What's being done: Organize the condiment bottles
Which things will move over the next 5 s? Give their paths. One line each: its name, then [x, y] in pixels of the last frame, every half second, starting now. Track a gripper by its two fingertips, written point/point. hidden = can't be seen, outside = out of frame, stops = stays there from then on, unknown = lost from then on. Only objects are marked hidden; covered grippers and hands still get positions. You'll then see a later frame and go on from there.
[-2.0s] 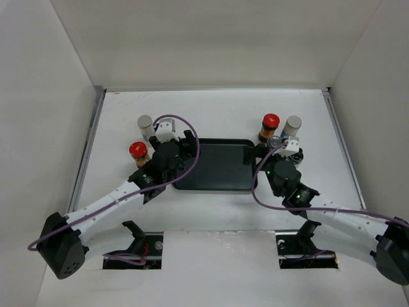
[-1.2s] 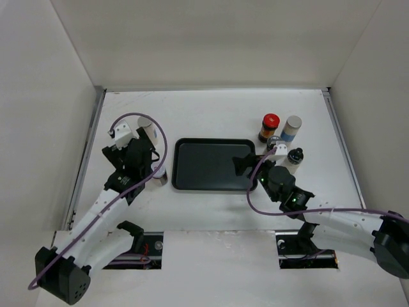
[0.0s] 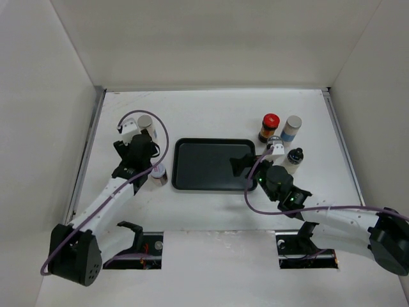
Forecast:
red-lidded sauce jar: hidden [188, 131] hidden hidden [206, 141] stops
tall silver-capped white bottle: [148, 130] [148, 130] [148, 130] [148, 130] hidden hidden hidden [186, 134] [188, 138] stops
robot's left gripper: [130, 150]/[145, 143] [178, 127]/[196, 126] [201, 139]/[216, 140] [198, 135]/[217, 135] [160, 113]/[182, 105] [135, 128]/[154, 119] [140, 124]/[153, 119] [171, 120]/[185, 117] [181, 131]/[194, 130] [178, 129]/[199, 126] [152, 142]/[172, 136]
robot's right gripper: [231, 158]/[248, 157] [244, 152]/[255, 153] [257, 149]/[265, 151] [252, 149]/[265, 152] [250, 150]/[264, 153] [242, 156]/[257, 157] [240, 156]/[256, 157] [240, 156]/[256, 157] [240, 156]/[256, 157] [240, 155]/[256, 156] [244, 156]/[252, 156]

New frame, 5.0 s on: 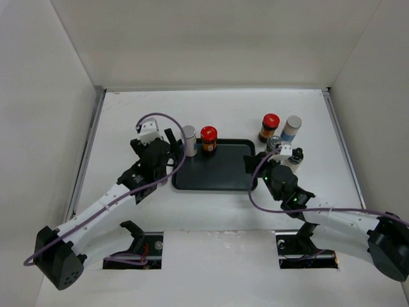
short white-lidded jar: [158, 174] hidden hidden hidden hidden hidden [187, 169] stops
red-lidded sauce jar: [268, 128] [268, 128] [268, 128] [268, 128] [268, 128] [268, 128] [268, 128] [268, 128] [267, 126] [263, 122] [237, 140]
robot's left gripper: [150, 145]/[171, 139] [144, 169]/[166, 163] [149, 173]/[164, 168] [169, 151]/[185, 149] [182, 163]/[197, 163] [175, 163]/[198, 163] [160, 142]/[181, 136] [156, 145]/[176, 139] stops
robot's right gripper: [244, 156]/[252, 156] [239, 156]/[254, 157] [238, 156]/[254, 157] [243, 157]/[248, 157] [243, 153]/[248, 153] [245, 129]/[261, 132] [258, 115]/[278, 119] [263, 120]/[283, 123] [263, 121]/[279, 124] [258, 114]/[274, 116] [227, 134]/[243, 133]

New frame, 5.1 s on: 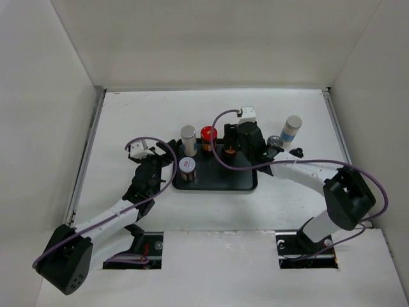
tall blue-labelled white bottle: [290, 130] [290, 130] [290, 130] hidden [287, 128] [265, 128] [250, 140] [247, 144] stops
robot's right gripper: [225, 137]/[241, 135] [222, 139]/[238, 137] [248, 113]/[261, 115] [286, 112]/[307, 120] [286, 118]/[300, 123] [256, 109]/[271, 111] [245, 132]/[260, 132] [240, 133]/[260, 134] [262, 130]/[283, 135] [266, 136]/[287, 141] [264, 138]/[283, 143]

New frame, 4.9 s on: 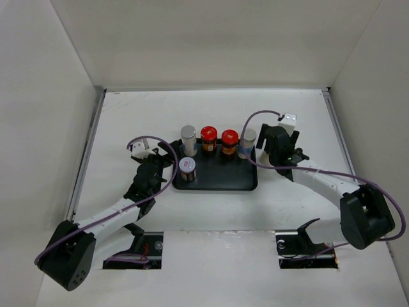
clear-topped spice grinder: [272, 150] [256, 155] [226, 166] [215, 169] stops
black-capped white shaker: [291, 161] [291, 161] [291, 161] [291, 161] [291, 161] hidden hidden [273, 162] hidden [238, 171] [238, 171]
robot's left gripper: [157, 148]/[176, 141] [157, 147]/[176, 140] [155, 147]/[174, 140] [153, 148]/[172, 140] [151, 150]/[170, 141] [151, 151]/[169, 142] [150, 151]/[169, 142] [149, 153]/[168, 143] [144, 154]/[162, 143] [144, 152]/[163, 140] [147, 144]/[167, 132]
robot's right gripper: [264, 138]/[283, 142] [265, 136]/[281, 139] [219, 155]/[234, 152] [202, 163]/[221, 157] [265, 125]/[288, 133] [287, 144]/[308, 154] [287, 152]/[301, 159] [261, 156]/[278, 158] [230, 167]/[247, 165] [242, 146]/[264, 148] [284, 139]/[300, 151]

